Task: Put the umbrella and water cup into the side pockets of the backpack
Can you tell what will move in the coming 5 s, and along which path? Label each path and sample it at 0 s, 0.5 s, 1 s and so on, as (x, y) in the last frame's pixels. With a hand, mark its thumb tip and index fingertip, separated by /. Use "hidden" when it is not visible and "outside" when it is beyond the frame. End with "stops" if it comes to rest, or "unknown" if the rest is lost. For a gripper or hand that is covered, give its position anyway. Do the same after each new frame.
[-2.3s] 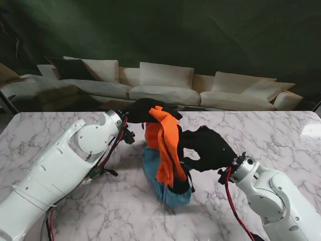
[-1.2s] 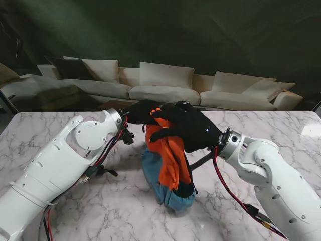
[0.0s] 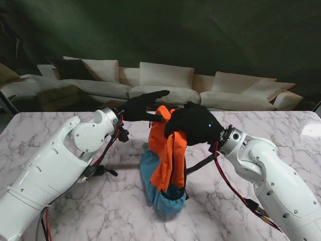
orange, black and blue backpack: (165, 161) (165, 157) (170, 150) (170, 148) (171, 145) (172, 145) (172, 146) (174, 149) (178, 153) stops
left robot hand: (164, 119)/(169, 92) (158, 121)/(163, 95) (156, 138)/(164, 104) (160, 145)/(168, 112) (167, 137)/(169, 118) (165, 134)/(166, 121) (163, 137)/(165, 124) (163, 139)/(165, 125) (160, 141)/(160, 125) (142, 142)/(142, 128) (130, 147)/(129, 143)
right robot hand: (167, 137)/(169, 126) (174, 132)/(170, 119) (181, 133)/(170, 114) (179, 133)/(168, 114) (175, 137)/(165, 113) (176, 142)/(166, 104) (187, 143)/(178, 103) (180, 137)/(176, 117) (177, 142)/(175, 121) (178, 140)/(176, 120) (178, 139)/(176, 120)

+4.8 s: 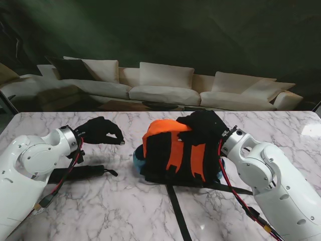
left robot hand: (124, 143)/(123, 140) (139, 154)/(139, 149) (146, 155)/(147, 145) (143, 164)/(144, 158) (136, 159)/(141, 153) (144, 159)/(149, 141) (131, 154)/(141, 152) (124, 143)/(131, 133) (83, 161)/(85, 131) (70, 177)/(74, 149) (70, 187)/(76, 159)

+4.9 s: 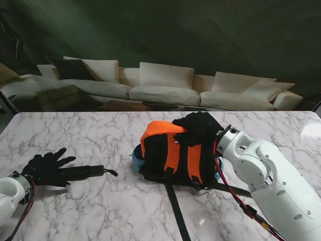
black folded umbrella: (71, 174) (71, 174) (71, 174) (71, 174) (70, 174) (70, 171) (69, 165) (69, 144) (80, 123) (104, 117) (124, 117)
left robot hand: (70, 186)/(75, 158) (70, 191)/(77, 161) (68, 190)/(74, 162) (66, 189)/(71, 163) (67, 186)/(70, 164) (66, 181)/(70, 163) (67, 175)/(69, 157) (68, 155)/(67, 137) (81, 137)/(76, 120) (105, 133)/(99, 113) (124, 133)/(119, 112)

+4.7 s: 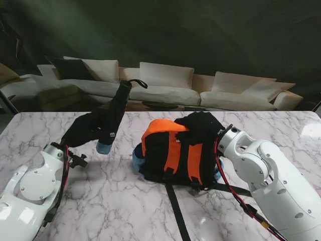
black folded umbrella: (114, 118) (131, 117) (145, 117) (152, 119) (159, 121) (159, 129) (159, 131) (158, 129) (158, 132) (155, 138) (152, 140)
left robot hand: (114, 134)/(109, 111) (131, 132)/(126, 112) (145, 130)/(141, 112) (149, 132)/(150, 114) (154, 136)/(158, 117) (153, 142)/(158, 124) (152, 143)/(157, 125) (152, 141)/(156, 123) (151, 143)/(155, 125) (145, 153)/(151, 134) (142, 159)/(149, 132)

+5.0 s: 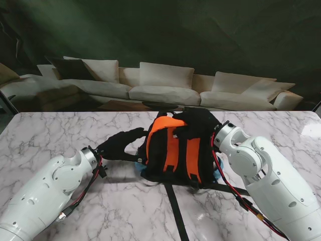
black folded umbrella: (152, 140) (152, 139) (152, 139) (150, 141) (147, 143) stops
left robot hand: (142, 160)/(148, 133) (148, 142)/(159, 120) (152, 132)/(165, 115) (149, 137)/(153, 124) (145, 142)/(151, 130) (145, 142)/(151, 130) (144, 142)/(150, 131) (143, 144)/(148, 133) (138, 141)/(141, 131) (131, 135)/(133, 125) (125, 129)/(126, 120)

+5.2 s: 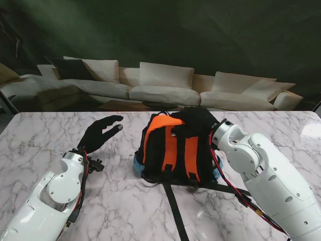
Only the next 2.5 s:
right robot hand: (172, 134)/(170, 116) (168, 130)/(161, 104) (208, 106)/(209, 83) (226, 110)/(230, 92) (219, 124)/(221, 111) (214, 135)/(212, 125)

